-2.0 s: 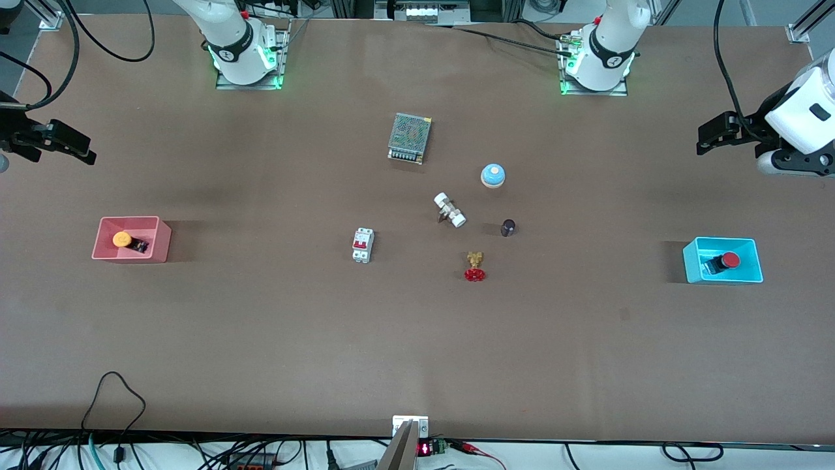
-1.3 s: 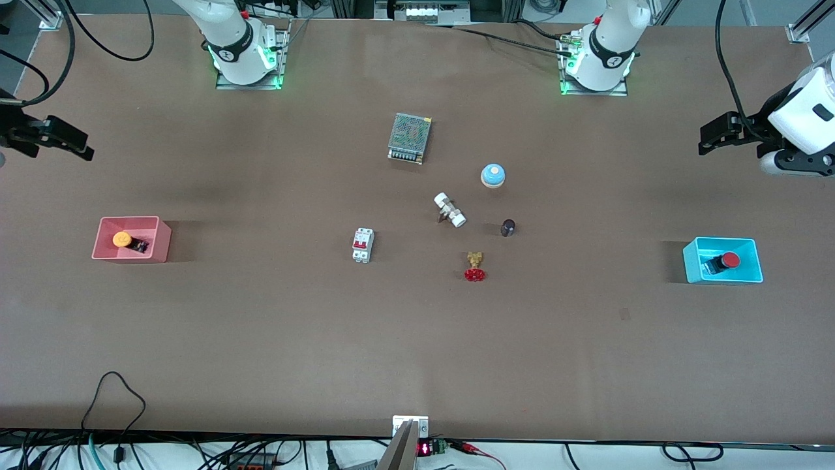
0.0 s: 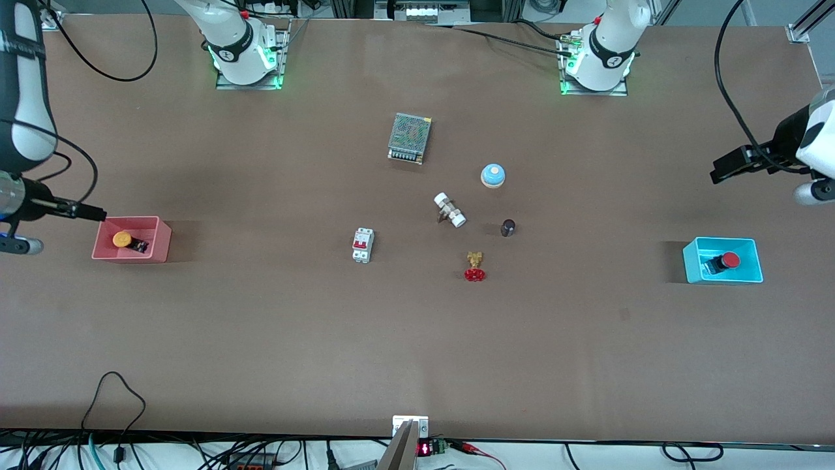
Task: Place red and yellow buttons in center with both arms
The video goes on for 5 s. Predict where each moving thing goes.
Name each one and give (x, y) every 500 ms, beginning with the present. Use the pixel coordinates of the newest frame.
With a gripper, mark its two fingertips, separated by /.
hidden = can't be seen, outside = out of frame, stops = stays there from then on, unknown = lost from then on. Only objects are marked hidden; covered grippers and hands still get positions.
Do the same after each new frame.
yellow push button: (129, 242) (129, 242) (129, 242) (129, 242) (129, 242) (129, 242) (130, 242) (130, 241) (128, 239) (121, 237) (113, 234)
red push button: (724, 262) (724, 262) (724, 262) (724, 262) (724, 262) (724, 262) (732, 261) (741, 259) (732, 259) hidden hidden
robot's left gripper: (713, 179)/(764, 171) (736, 197)/(786, 191) (740, 237)/(788, 238) (733, 261)/(775, 264) (715, 264)/(754, 268) (712, 263)/(737, 265) (716, 265)/(731, 267) (738, 259)/(754, 261) (684, 252)/(701, 256) (587, 234)/(601, 239) (565, 235)/(578, 239)
robot's right gripper: (62, 210)/(102, 217) (84, 230)/(122, 236) (93, 230)/(129, 236) (102, 237)/(136, 242) (109, 239)/(138, 242) (114, 239)/(139, 242) (112, 243)/(136, 246) (114, 244)/(136, 246) (119, 245)/(133, 246) (119, 245)/(133, 246) (96, 234)/(111, 234)

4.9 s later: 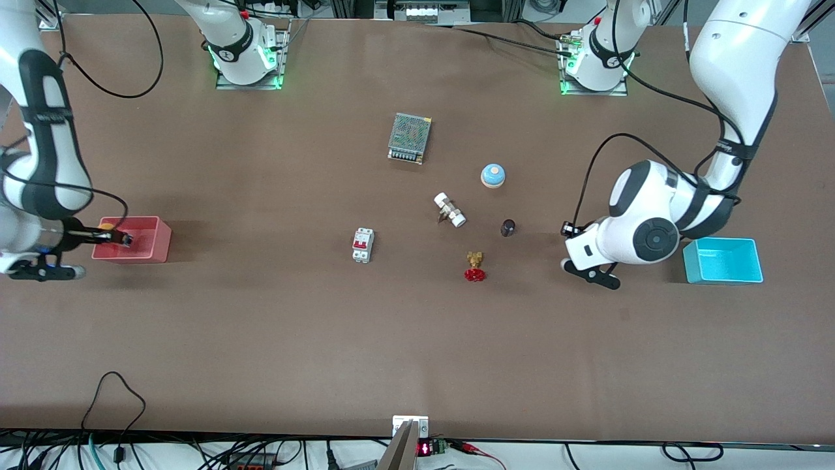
yellow push button: (115, 235) (103, 230) (223, 239) (285, 247) (300, 249) stops
robot's left gripper: (568, 235)/(581, 240) (552, 231)/(565, 235) (548, 232)/(561, 236) (541, 230)/(558, 234) (537, 227)/(571, 235) (537, 233)/(572, 234) (559, 243)/(596, 238) (615, 229)/(659, 235) (651, 176)/(703, 185) (673, 155)/(725, 171) (669, 155)/(722, 164)
robot's right gripper: (102, 237)/(117, 238) (87, 232)/(105, 231) (210, 250)/(227, 246) (279, 255)/(294, 255) (288, 252)/(302, 254) (282, 253)/(303, 256) (264, 262)/(301, 269) (186, 226)/(229, 236) (127, 211)/(169, 224) (25, 178)/(71, 187) (32, 153)/(80, 159)

